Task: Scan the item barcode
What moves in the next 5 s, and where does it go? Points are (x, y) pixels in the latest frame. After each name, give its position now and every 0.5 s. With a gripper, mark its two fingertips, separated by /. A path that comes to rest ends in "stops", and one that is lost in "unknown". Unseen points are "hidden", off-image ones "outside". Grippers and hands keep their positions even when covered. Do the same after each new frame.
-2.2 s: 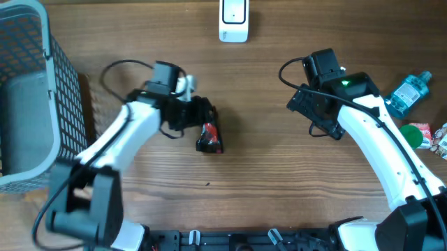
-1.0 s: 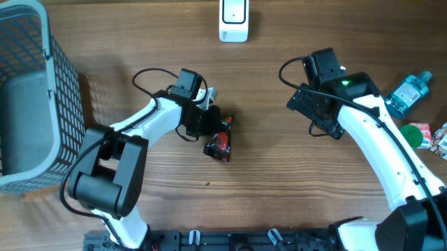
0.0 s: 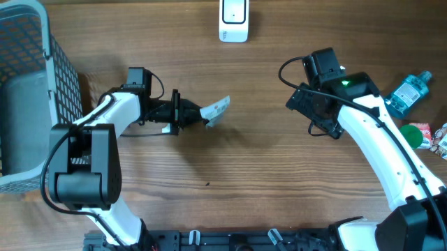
black and red packet: (215, 112) (214, 105) (214, 113) (214, 126) (214, 136) (214, 136) (214, 135) hidden (215, 133) (215, 131) (208, 133)
robot's left gripper: (210, 114)/(210, 114) (211, 111)/(211, 111) (211, 111)/(211, 111) (198, 121)/(198, 121) (182, 95)/(198, 70) (142, 43)/(168, 21) (131, 41)/(158, 20) (127, 44)/(156, 23) (127, 48)/(156, 28) stops
robot's right gripper: (298, 105)/(328, 126) (297, 104)/(327, 124) (297, 102)/(326, 123) (296, 103)/(326, 123) (247, 113)/(282, 118) (215, 130)/(246, 126) (204, 137)/(230, 127) (203, 133)/(226, 126) (203, 126)/(221, 122) (210, 124)/(224, 118) (217, 122)/(220, 121)

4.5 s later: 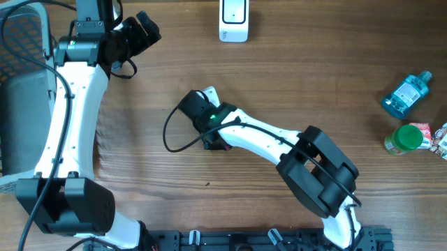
black and red packet: (215, 130) (208, 133) (201, 135) (208, 113) (216, 89) (221, 78) (239, 53) (254, 19) (253, 8) hidden hidden
robot's right gripper: (210, 124)/(225, 118) (217, 122)/(220, 121) (205, 128)/(206, 128) (210, 110)/(212, 111) (210, 80)/(211, 81) (210, 76)/(211, 77) (249, 49)/(250, 50) (256, 5)/(257, 5) outside outside outside

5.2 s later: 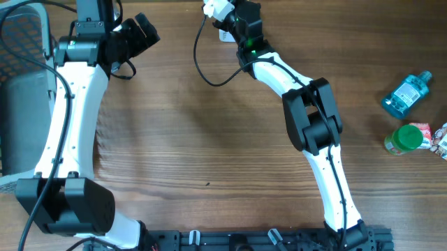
black and red packet: hidden (240, 10) (320, 41) (386, 92) (418, 113) (430, 119) stops
small pink and white pack: (420, 135) (420, 135) (420, 135) hidden (423, 148) stops
robot's left gripper: (124, 51)/(153, 31) (124, 51)/(153, 31) (124, 51)/(153, 31) (123, 47)/(153, 27) outside outside/(50, 62) (17, 113)/(89, 110) (12, 157)/(89, 154) (42, 187)/(117, 199) (24, 206)/(110, 219) (11, 221)/(106, 227)
robot's right gripper: outside (220, 1)/outside (325, 10)/(326, 10) (415, 97)/(416, 98) outside outside outside outside outside outside (423, 161)/outside

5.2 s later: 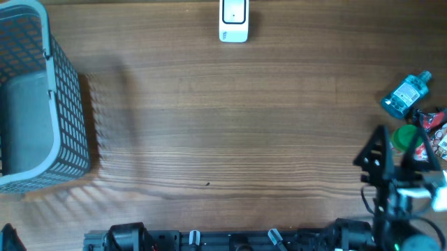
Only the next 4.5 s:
robot's left gripper: (7, 222)/(103, 225) (10, 202)/(100, 203) (39, 164)/(114, 169) (88, 144)/(141, 153) (106, 126)/(147, 127) (108, 135)/(145, 131) stops
robot's right gripper: (382, 124)/(420, 126) (353, 119)/(378, 125) (350, 122)/(372, 133) (350, 122)/(372, 133) (350, 122)/(372, 133) (350, 122)/(372, 133) (349, 122)/(372, 133) (329, 126)/(366, 128) stops

